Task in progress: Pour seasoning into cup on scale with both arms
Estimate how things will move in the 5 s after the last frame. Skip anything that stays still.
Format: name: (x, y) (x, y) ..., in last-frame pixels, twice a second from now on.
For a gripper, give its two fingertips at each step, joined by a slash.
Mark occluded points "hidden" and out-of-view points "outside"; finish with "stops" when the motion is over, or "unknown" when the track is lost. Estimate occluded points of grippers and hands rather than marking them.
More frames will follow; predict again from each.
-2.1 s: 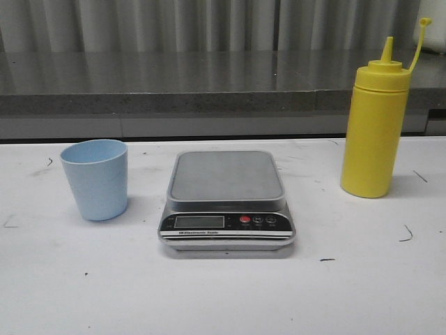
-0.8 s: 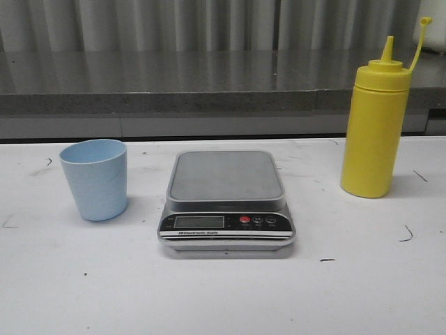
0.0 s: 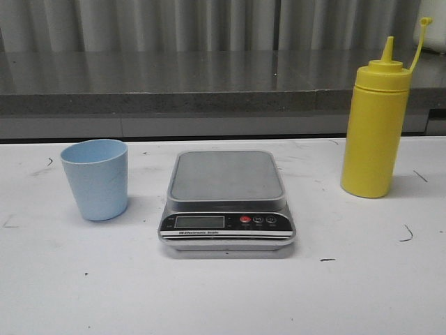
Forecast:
light blue plastic cup: (97, 179) (97, 179) (97, 179) (97, 179) (97, 179) (95, 178) (133, 130) (186, 109) (223, 132) (222, 137) (221, 138)
robot's left gripper: outside outside outside outside (30, 133)/(70, 133) (59, 161)/(83, 161) (78, 141)/(80, 141) (180, 70)/(181, 70) (200, 112)/(202, 112) (192, 111)/(218, 113) (162, 16)/(192, 15)

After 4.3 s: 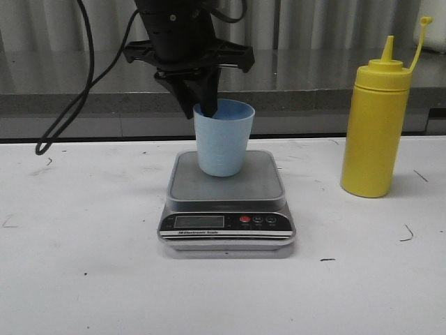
robot's left gripper: (197, 111)/(208, 112) (186, 80)/(214, 81) outside outside outside stops
robot's right gripper: outside outside outside outside outside outside outside (428, 150)/outside (391, 147)/(445, 147) (358, 127)/(406, 128) (340, 127)/(382, 128)

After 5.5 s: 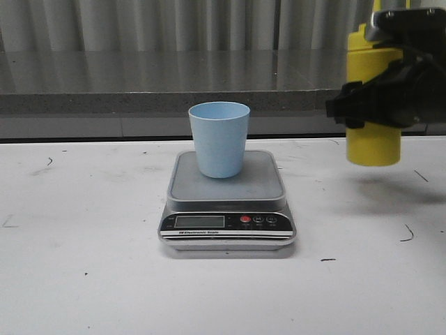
yellow squeeze bottle: (375, 91) (372, 43) (339, 66) (331, 61) (325, 57) (333, 49) (392, 13) (435, 47) (409, 81) (400, 101) (398, 119)
robot's right gripper: (343, 101)/(379, 97) (347, 67)/(371, 40) (335, 97)/(334, 63) (333, 94)/(321, 60) (333, 80)/(319, 46) (317, 77)/(325, 40) outside (417, 47)/outside (371, 100)/(400, 94) (353, 131)/(379, 125) (356, 128)/(391, 123)

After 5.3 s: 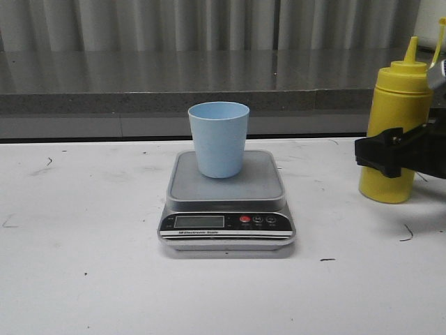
robot's right gripper: (367, 143)/(405, 140) (408, 172)/outside outside outside stops

